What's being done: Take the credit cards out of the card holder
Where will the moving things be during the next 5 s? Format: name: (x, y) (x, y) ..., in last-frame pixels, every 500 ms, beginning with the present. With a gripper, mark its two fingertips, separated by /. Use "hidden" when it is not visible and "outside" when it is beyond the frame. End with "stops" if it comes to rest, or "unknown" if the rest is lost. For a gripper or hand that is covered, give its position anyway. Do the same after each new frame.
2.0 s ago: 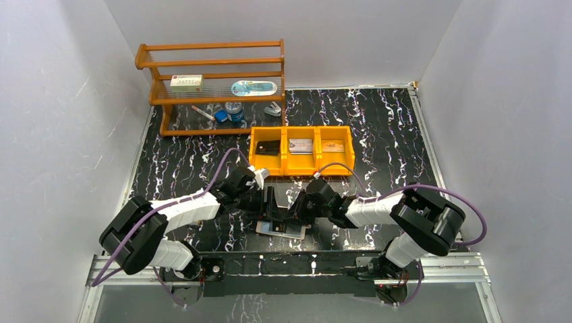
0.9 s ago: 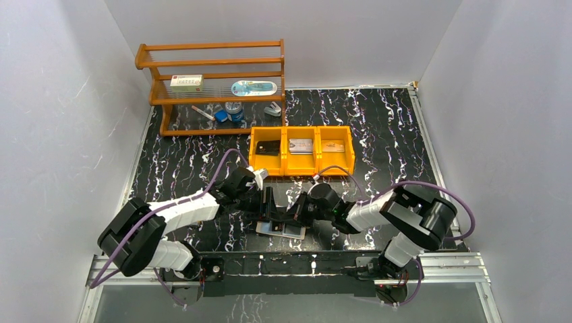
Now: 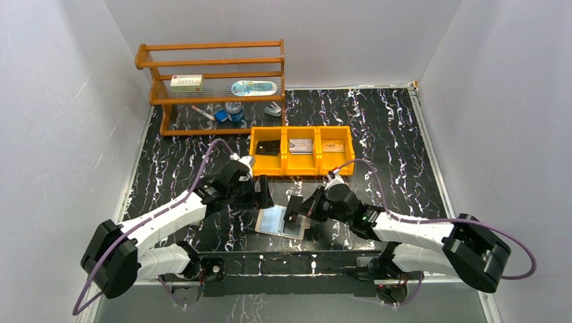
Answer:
first black credit card: (293, 209) (301, 194) (277, 163) hidden hidden hidden hidden hidden hidden hidden hidden
robot's left gripper: (251, 205)/(273, 203) (202, 182)/(229, 175) (194, 184)/(221, 177) stops
robot's right gripper: (295, 208)/(295, 208) (302, 195)/(302, 195) (276, 161)/(276, 161) (269, 150)/(269, 150) (269, 142)/(269, 142) (270, 144)/(270, 144) (270, 149)/(271, 142) (271, 152)/(274, 141) (270, 150)/(278, 137) (265, 148)/(274, 142) (265, 152)/(273, 149)

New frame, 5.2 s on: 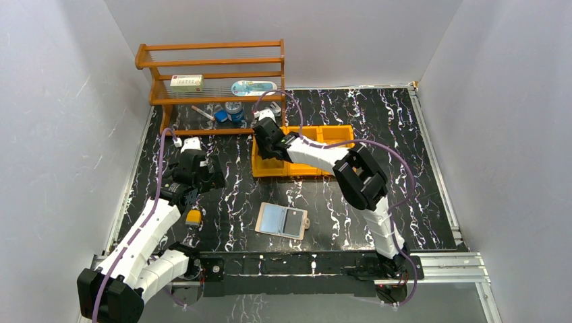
robot's left gripper: (191, 184)/(219, 178) (191, 184)/(219, 178) (191, 184)/(219, 178) (192, 184)/(219, 178) (193, 185)/(220, 179) (214, 185)/(238, 183) (251, 197)/(269, 197) (267, 211)/(282, 211) (273, 219)/(284, 220) (279, 220)/(286, 220) (279, 221)/(286, 221)
robot's right gripper: (265, 152)/(273, 149) (266, 158)/(274, 156) (263, 155)/(274, 153) (257, 143)/(268, 141) (273, 176)/(285, 176) (277, 213)/(289, 213) (290, 224)/(302, 224) stops

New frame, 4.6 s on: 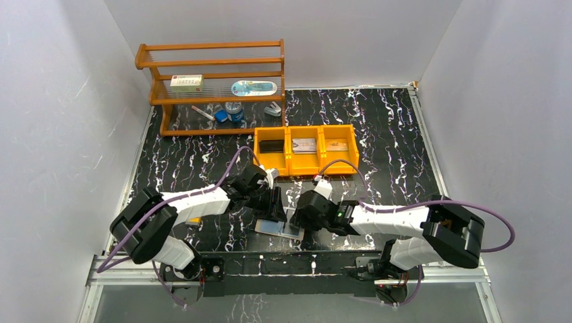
second black credit card: (292, 223) (290, 222) (288, 221) (287, 220) (285, 220) stops
robot's right gripper: (291, 220)/(300, 222) (292, 220)/(301, 222) (288, 218)/(296, 220) (288, 217)/(296, 220) (290, 219)/(295, 220) (291, 219)/(294, 220) (291, 219)/(293, 220) (292, 219)/(293, 220) (288, 219)/(292, 219) stops

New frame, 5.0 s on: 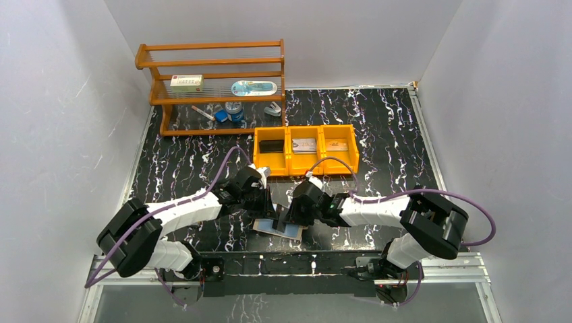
second black credit card: (281, 219) (279, 218) (279, 218) (279, 218) (272, 208) (256, 199) (251, 194) (248, 188) (260, 190) (273, 195) (275, 194)
robot's left gripper: (276, 217)/(277, 217) (275, 217)/(276, 217) (276, 217)/(278, 217) (278, 219)/(279, 219) (270, 209)/(271, 209) (254, 200)/(255, 200) (254, 202)/(255, 202) (249, 188)/(250, 188) (271, 199)/(271, 198) (274, 197)/(274, 197) (268, 194)/(274, 192)
robot's right gripper: (285, 219)/(289, 220) (289, 216)/(294, 217) (284, 217)/(289, 218) (284, 217)/(288, 218) (287, 216)/(291, 217) (274, 213)/(278, 213) (284, 215)/(292, 216) (292, 195)/(310, 197) (284, 195)/(293, 197) (277, 198)/(279, 199) (277, 194)/(277, 194)

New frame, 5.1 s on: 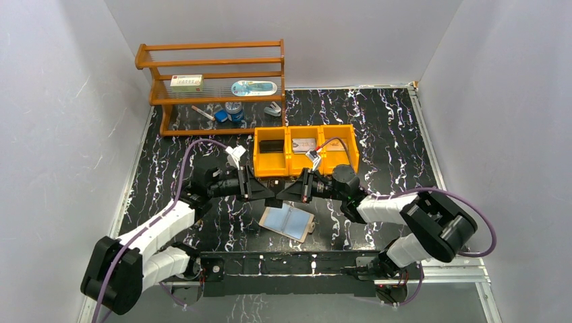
second black credit card: (274, 194) (280, 166) hidden hidden hidden hidden hidden (270, 146) stops
robot's left gripper: (270, 195)/(274, 194) (218, 183)/(242, 177) (204, 187)/(231, 181) (200, 187)/(227, 180) (195, 186)/(221, 178) (195, 186)/(221, 178) (195, 186)/(222, 178) (198, 187)/(224, 179) (249, 197)/(267, 195) (262, 214)/(281, 215) (262, 215)/(282, 217)
robot's right gripper: (277, 195)/(277, 195) (282, 168)/(282, 168) (278, 148)/(278, 148) (277, 143)/(277, 143) (275, 143)/(275, 143) (275, 144)/(275, 143) (271, 149)/(275, 140) (267, 144)/(280, 135) (291, 207)/(300, 209) (294, 216)/(303, 219) (297, 219)/(306, 222)

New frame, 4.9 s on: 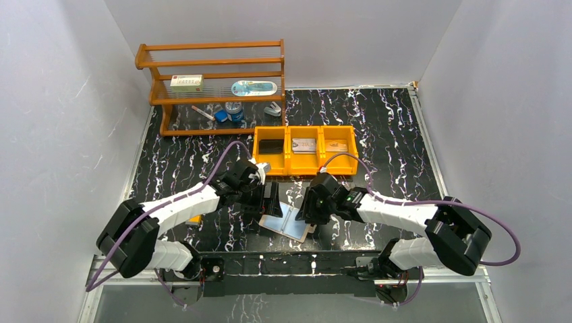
robot's left gripper: (262, 214)/(282, 215) (264, 217)/(283, 220) (267, 217)/(286, 222) (272, 219)/(280, 221) (276, 222)/(281, 223) (272, 220)/(282, 222) (272, 220)/(281, 223) (272, 221)/(280, 223) (272, 221)/(280, 223) (272, 221)/(280, 222) (253, 209)/(277, 214)
robot's right gripper: (296, 218)/(305, 221) (296, 219)/(304, 221) (293, 218)/(301, 220) (293, 217)/(301, 220) (294, 217)/(303, 220) (300, 221)/(309, 224) (299, 222)/(307, 224) (297, 221)/(306, 223) (295, 220)/(304, 222) (293, 219)/(297, 220) (302, 200)/(317, 203)

